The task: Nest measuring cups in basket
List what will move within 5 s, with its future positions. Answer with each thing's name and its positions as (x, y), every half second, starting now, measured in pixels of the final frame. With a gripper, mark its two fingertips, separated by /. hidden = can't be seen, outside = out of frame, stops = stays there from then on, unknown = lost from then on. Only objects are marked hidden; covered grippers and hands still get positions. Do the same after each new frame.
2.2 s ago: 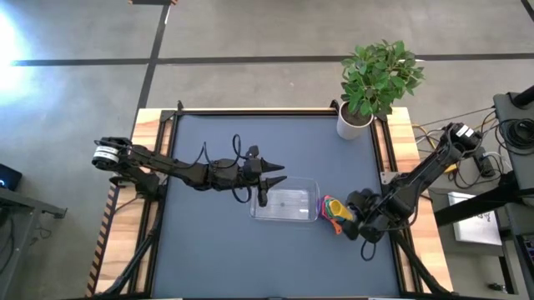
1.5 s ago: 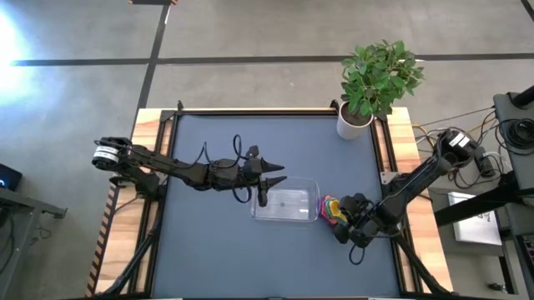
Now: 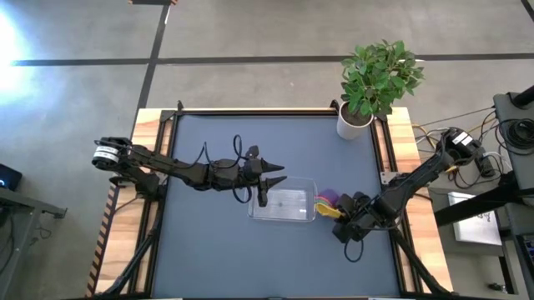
stack of colorful measuring cups: (330, 206) (332, 206) (337, 202) (341, 198) (343, 197) (342, 196) (340, 195) (336, 194) (332, 183) (312, 186) (289, 194)
robot's left gripper: (285, 169)/(287, 177) (285, 169)/(287, 177) (285, 169)/(287, 177) (285, 169)/(287, 177) (285, 169)/(287, 177) (285, 169)/(287, 177) (285, 169)/(287, 176) (283, 168)/(284, 176) (264, 165)/(265, 173) (248, 160)/(249, 167) (252, 163)/(253, 171)
robot's right gripper: (336, 221)/(338, 218) (338, 222)/(338, 221) (337, 222)/(337, 222) (350, 214)/(356, 207) (345, 209)/(356, 198) (345, 211)/(357, 199) (347, 208)/(354, 201) (345, 208)/(349, 202) (344, 194)/(349, 188) (320, 195)/(323, 189) (296, 199)/(298, 192)

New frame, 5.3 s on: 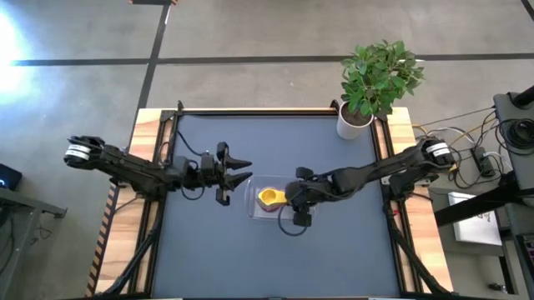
robot's left gripper: (252, 164)/(253, 172) (252, 164)/(253, 172) (253, 164)/(253, 172) (253, 164)/(254, 172) (253, 164)/(254, 172) (254, 164)/(254, 172) (254, 164)/(254, 172) (249, 166)/(249, 174) (221, 150)/(222, 150) (207, 150)/(207, 150) (200, 157)/(200, 157)
robot's right gripper: (287, 202)/(288, 195) (286, 203)/(287, 196) (286, 204)/(287, 193) (287, 203)/(289, 188) (286, 199)/(286, 197) (278, 202)/(278, 202) (274, 199)/(274, 199) (281, 191)/(281, 191) (322, 173)/(322, 173) (341, 169)/(341, 169) (348, 172)/(348, 171)

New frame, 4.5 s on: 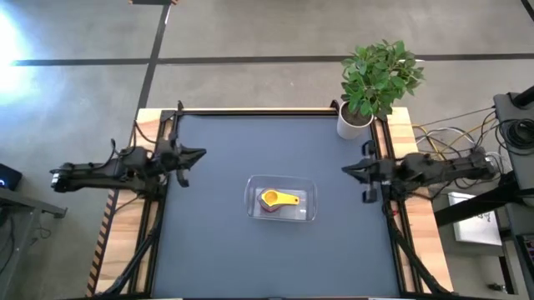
robot's left gripper: (207, 150)/(207, 150) (200, 157)/(200, 157) (210, 168)/(210, 168) (211, 173)/(211, 173) stops
robot's right gripper: (341, 169)/(341, 169) (348, 172)/(348, 171) (341, 178)/(341, 178) (343, 157)/(343, 156) stops

